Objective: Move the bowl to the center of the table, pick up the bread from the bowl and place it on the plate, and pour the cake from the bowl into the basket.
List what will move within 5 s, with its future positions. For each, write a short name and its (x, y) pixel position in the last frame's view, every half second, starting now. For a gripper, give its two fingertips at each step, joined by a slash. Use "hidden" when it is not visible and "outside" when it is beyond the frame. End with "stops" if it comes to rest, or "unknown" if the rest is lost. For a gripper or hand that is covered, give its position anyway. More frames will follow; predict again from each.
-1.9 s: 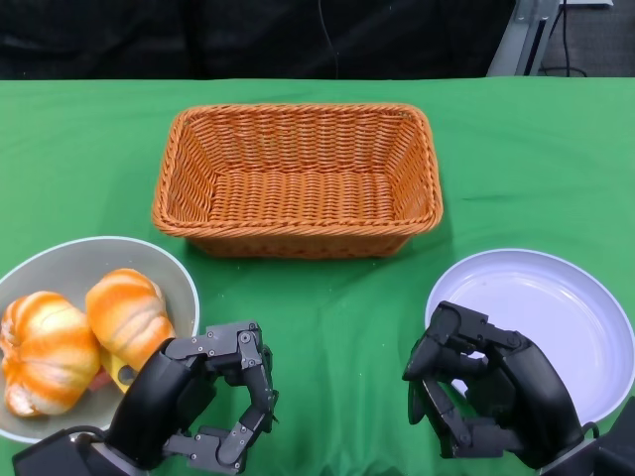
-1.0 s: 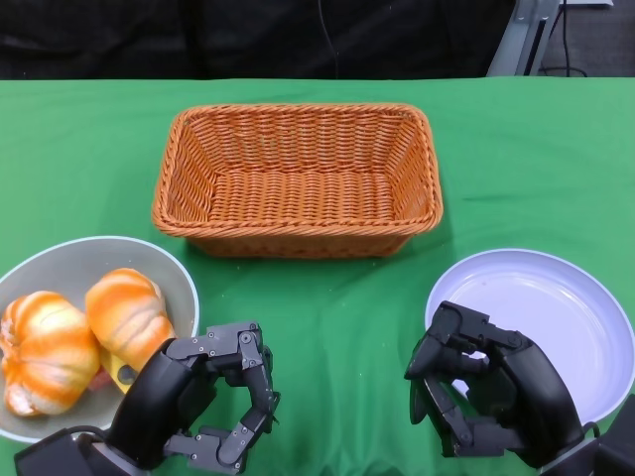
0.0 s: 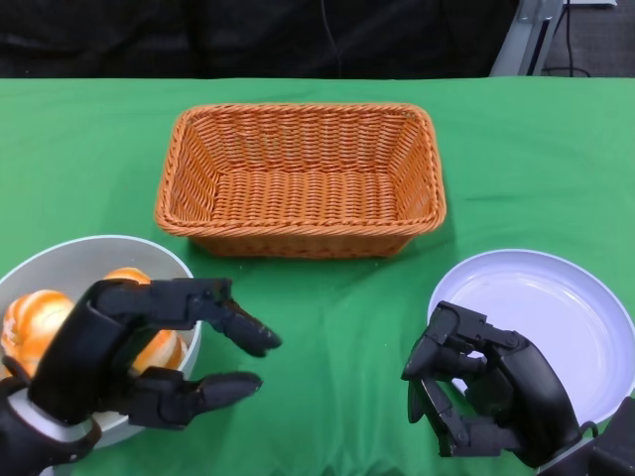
grey bowl: (83, 342) (83, 342) (83, 342) (83, 342) (83, 342) (83, 340) (117, 337) (163, 333) (206, 331) (241, 335) (265, 339)
orange striped croissant bread: (134, 323) (134, 323) (134, 323) (134, 323) (134, 323) (134, 321) (169, 317) (214, 311) (253, 305) (285, 310) (308, 315)
orange striped ring-shaped bread: (47, 353) (47, 353) (47, 353) (47, 353) (47, 353) (49, 352) (86, 349) (131, 347) (173, 348) (205, 352) (228, 356)
yellow cake slice: hidden (128, 376) (128, 376) (128, 376) (128, 376) (130, 374) (166, 370) (212, 363) (252, 359) (282, 364) (304, 369)
chocolate cake slice: hidden hidden hidden hidden hidden hidden hidden (187, 323) (218, 319) (247, 321) (268, 324)
salmon-red cake slice: hidden (87, 363) (87, 363) (87, 363) (87, 363) (89, 361) (122, 357) hidden hidden hidden hidden
pink cake slice: hidden hidden hidden hidden hidden hidden hidden hidden (169, 344) (192, 346) (215, 351)
left black robot gripper: (260, 382)/(280, 342) (135, 314)/(170, 193) (6, 217)/(10, 119) outside outside (16, 260)/(0, 224) (59, 257)/(34, 219) (106, 260)/(77, 219) (150, 264)/(121, 220) (179, 268)/(155, 219) (202, 275)/(180, 223)

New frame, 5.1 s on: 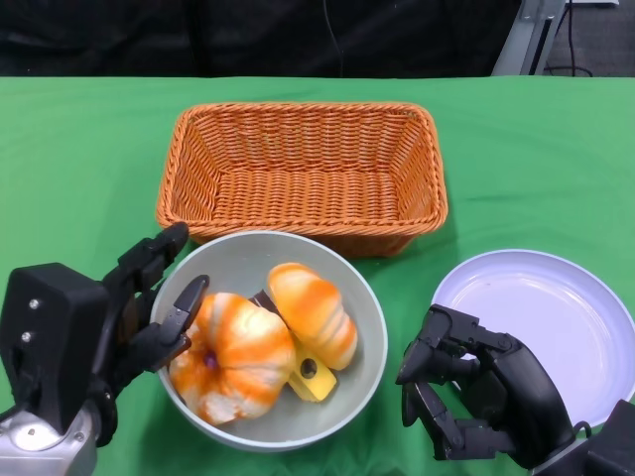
grey bowl: (269, 340) (280, 343) (291, 345) (287, 346) (282, 347) (278, 348) stops
orange striped croissant bread: (313, 315) (323, 317) (334, 319) (330, 320) (326, 320) (323, 319) stops
orange striped ring-shaped bread: (232, 357) (244, 358) (255, 360) (249, 362) (246, 364) (243, 366) stops
yellow cake slice: (309, 370) (320, 372) (332, 374) (329, 375) (327, 374) stops
chocolate cake slice: (272, 325) (285, 328) (298, 331) (294, 333) (291, 334) stops
pink cake slice: (219, 352) (231, 354) (242, 356) (238, 358) (235, 359) stops
left black robot gripper: (206, 277)/(185, 224) (221, 281)/(199, 229) (236, 286)/(214, 233) (231, 277)/(208, 217) (203, 271)/(195, 228) (169, 267)/(180, 245) (142, 260)/(161, 258) (124, 251)/(134, 266) (120, 249)/(126, 268) (124, 251)/(131, 264) (126, 252)/(133, 264)
right black robot gripper: (410, 386)/(398, 382) (411, 384)/(398, 380) (412, 382)/(399, 378) (409, 382)/(396, 379) (411, 380)/(399, 377) (414, 379)/(402, 374) (409, 379)/(394, 357) (393, 382)/(369, 318) (361, 370)/(337, 283) (321, 348)/(300, 250) (304, 341)/(282, 244)

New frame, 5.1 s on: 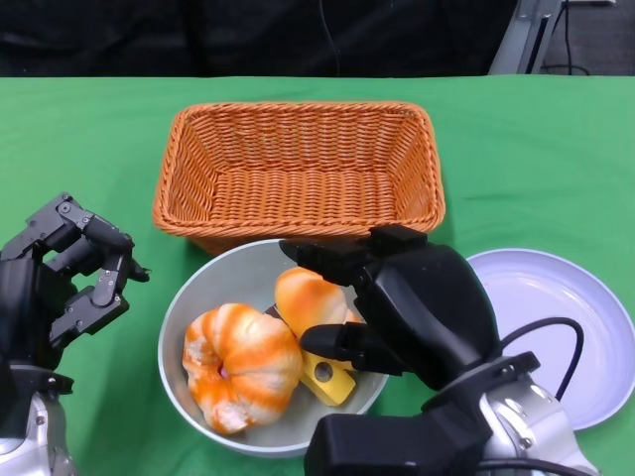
orange striped croissant bread: (320, 318) (320, 318) (320, 318) (315, 318) (309, 319) (306, 317) (307, 309) (317, 278) (326, 247) (405, 245) (475, 267)
left black robot gripper: (126, 252)/(133, 264) (128, 251)/(135, 264) (132, 249)/(139, 260) (139, 253)/(147, 248) (141, 255)/(152, 248) (141, 255)/(153, 248) (141, 255)/(153, 249) (138, 258)/(151, 252) (135, 261)/(148, 255) (133, 260)/(145, 254) (129, 260)/(142, 254)
right black robot gripper: (302, 340)/(280, 244) (312, 373)/(285, 268) (309, 373)/(277, 274) (302, 371)/(266, 270) (299, 360)/(256, 284) (293, 358)/(251, 289) (289, 352)/(251, 287) (298, 325)/(268, 260) (307, 298)/(285, 232) (386, 295)/(367, 226) (456, 311)/(437, 246)

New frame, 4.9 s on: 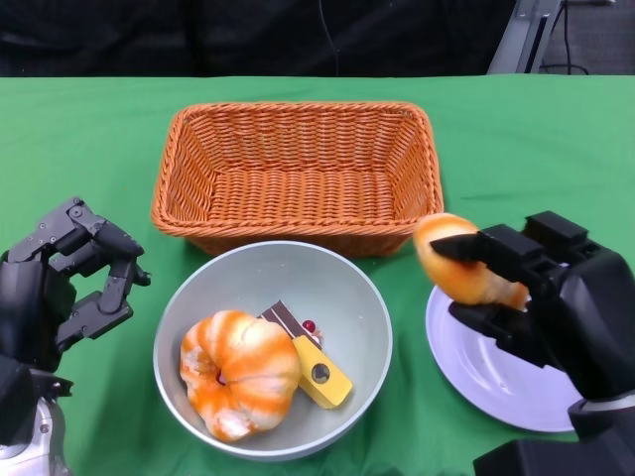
orange striped croissant bread: (468, 264) (504, 280) (519, 291) (525, 296) (521, 298) (514, 301) (503, 298) (496, 313) (490, 329) stops
right black robot gripper: (449, 308)/(431, 244) (483, 319)/(464, 256) (497, 325)/(480, 264) (502, 329)/(487, 269) (499, 331)/(485, 269) (494, 341)/(478, 272) (484, 365)/(470, 270) (464, 371)/(456, 260) (444, 377)/(442, 251) (400, 382)/(385, 252) (352, 380)/(323, 255)

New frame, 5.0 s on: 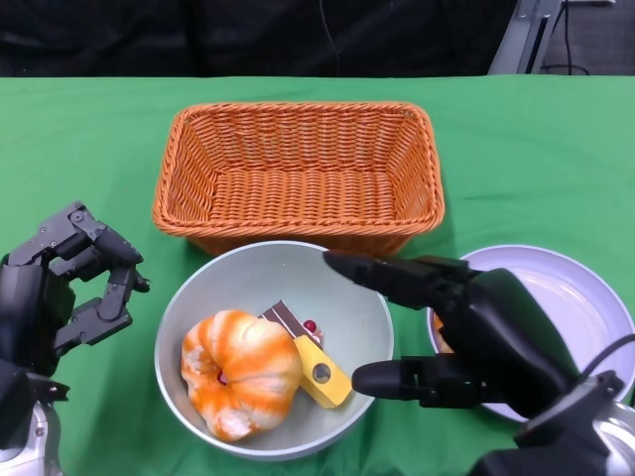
grey bowl: (274, 351) (274, 351) (274, 351) (274, 351) (274, 351) (274, 351) (278, 353) (284, 356) stops
orange striped ring-shaped bread: (241, 374) (241, 374) (241, 374) (241, 374) (241, 374) (239, 374) (242, 378) (246, 384) (248, 386) (246, 385) (245, 382)
yellow cake slice: (321, 373) (321, 373) (321, 373) (321, 373) (321, 373) (321, 373) (326, 375) (331, 377) (333, 378) (330, 378) (327, 381)
pink cake slice: (230, 363) (230, 363) (230, 363) (230, 363) (230, 363) (230, 363) (234, 366) (238, 370) stops
left black robot gripper: (131, 266)/(142, 261) (132, 265)/(143, 259) (131, 264)/(142, 258) (129, 264)/(140, 258) (123, 254)/(130, 250) (116, 249)/(123, 246) (114, 247)/(121, 245) (113, 246)/(120, 244) (113, 247)/(120, 245) (115, 248)/(122, 246) (117, 250)/(124, 247)
right black robot gripper: (352, 380)/(323, 255) (329, 392)/(295, 270) (311, 401)/(272, 284) (297, 409)/(253, 298) (288, 409)/(241, 305) (283, 406)/(236, 306) (289, 405)/(236, 309) (297, 404)/(237, 313) (301, 403)/(236, 315) (298, 403)/(235, 314) (295, 402)/(236, 318)

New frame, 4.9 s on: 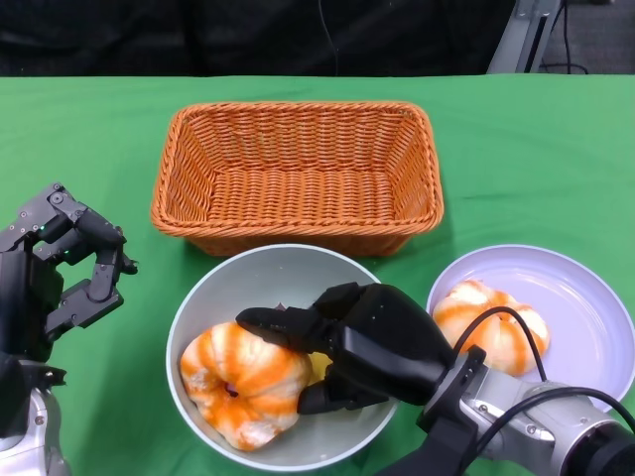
grey bowl: (286, 357) (288, 354) (281, 347) (278, 346) stops
orange striped ring-shaped bread: (245, 384) (244, 375) (235, 357) (227, 338) (222, 318) (240, 305) (268, 279) (340, 261) (406, 258) (449, 275) (493, 288)
pink cake slice: (239, 371) hidden hidden hidden (231, 350) stops
left black robot gripper: (117, 249)/(124, 246) (119, 252)/(125, 249) (119, 252)/(125, 249) (119, 251)/(125, 248) (118, 251)/(124, 248) (116, 251)/(123, 248) (112, 252)/(118, 249) (107, 253)/(114, 247) (103, 253)/(111, 244) stops
right black robot gripper: (296, 405)/(236, 318) (291, 393)/(235, 317) (278, 380)/(234, 305) (271, 365)/(231, 288) (267, 349)/(228, 267) (286, 340)/(252, 252) (313, 322)/(290, 228) (377, 310)/(369, 216) (437, 311)/(439, 219) (476, 327)/(482, 240) (515, 342)/(526, 259)

